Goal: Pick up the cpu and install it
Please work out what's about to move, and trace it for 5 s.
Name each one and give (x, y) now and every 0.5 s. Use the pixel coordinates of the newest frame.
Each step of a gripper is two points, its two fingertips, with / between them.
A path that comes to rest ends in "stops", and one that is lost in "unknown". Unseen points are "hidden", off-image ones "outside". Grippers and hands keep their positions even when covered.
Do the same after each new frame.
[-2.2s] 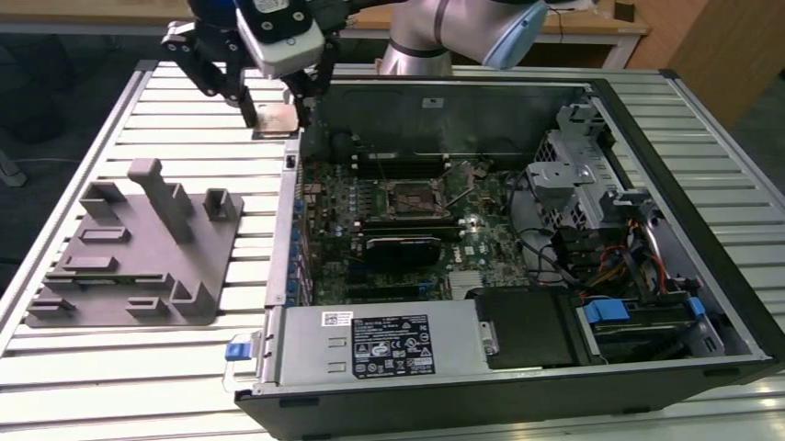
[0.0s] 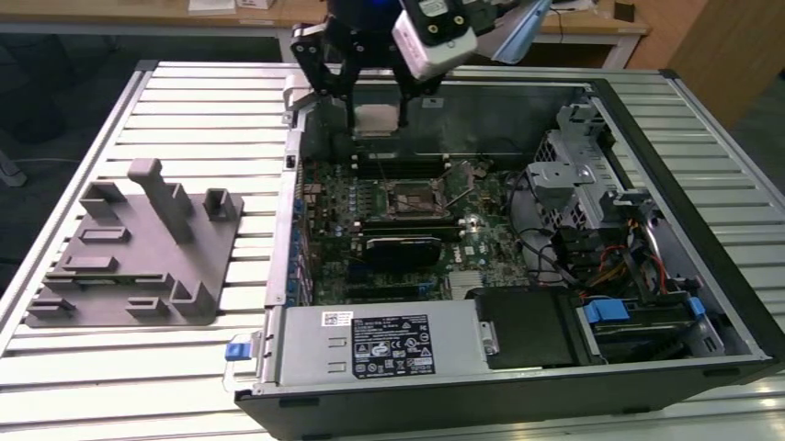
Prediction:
square silver CPU: (375, 118) (388, 121) (400, 124) (412, 128) (420, 131) (420, 135) (418, 138) (416, 140) stops
gripper: (396, 121)/(353, 121) (416, 121)/(373, 121) (430, 122)/(388, 122) (436, 128)/(395, 128) (439, 134)/(398, 134) (439, 138)/(399, 138) (436, 142)/(397, 141) (434, 143)/(396, 143) (431, 143)/(394, 142) stops

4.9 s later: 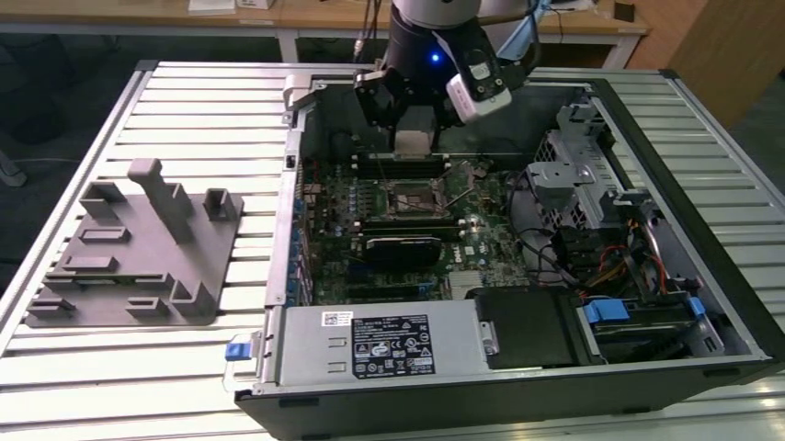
square silver CPU: (412, 143) (413, 149) (415, 153) (417, 158) (416, 161) (415, 165) (415, 168) (413, 173) stops
gripper: (429, 146)/(393, 146) (428, 150)/(393, 151) (429, 155)/(395, 156) (431, 159)/(397, 160) (431, 164)/(397, 164) (430, 167)/(397, 168) (429, 170)/(396, 171) (428, 175)/(395, 175) stops

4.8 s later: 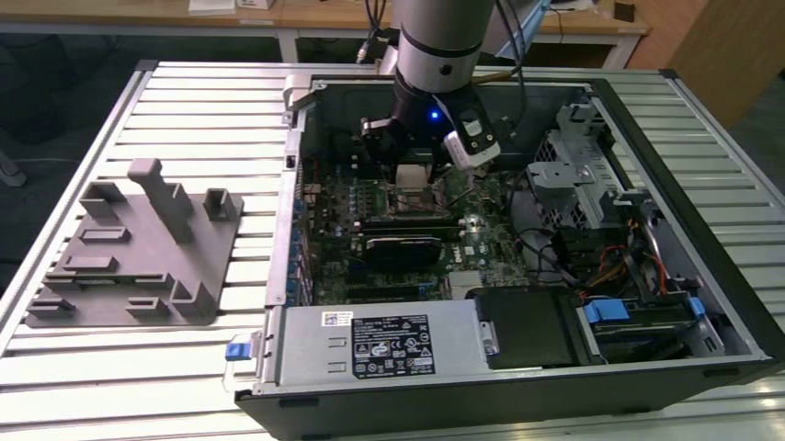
gripper: (426, 178)/(394, 179) (426, 178)/(394, 179) (426, 179)/(394, 178) (428, 180)/(396, 178) (429, 181)/(397, 177) (431, 183)/(399, 176) (432, 184)/(401, 176) (433, 187)/(403, 175) (434, 188)/(406, 175) stops

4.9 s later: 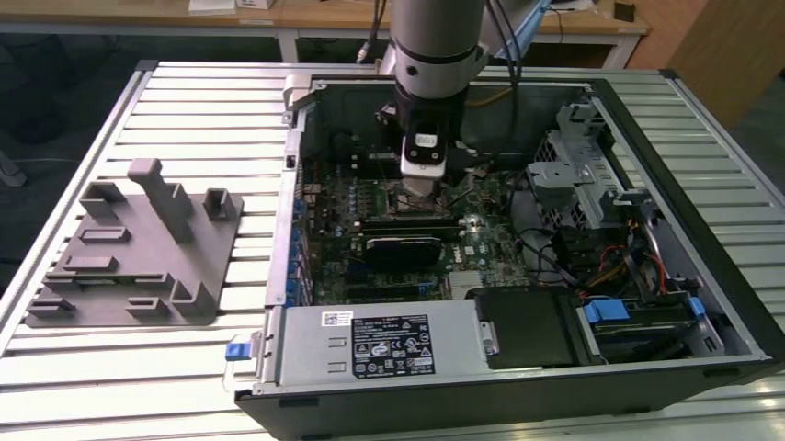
gripper: (436, 192)/(410, 175) (436, 193)/(412, 175) (436, 195)/(414, 176) (436, 197)/(416, 176) (436, 199)/(419, 177) (436, 201)/(421, 178) stops

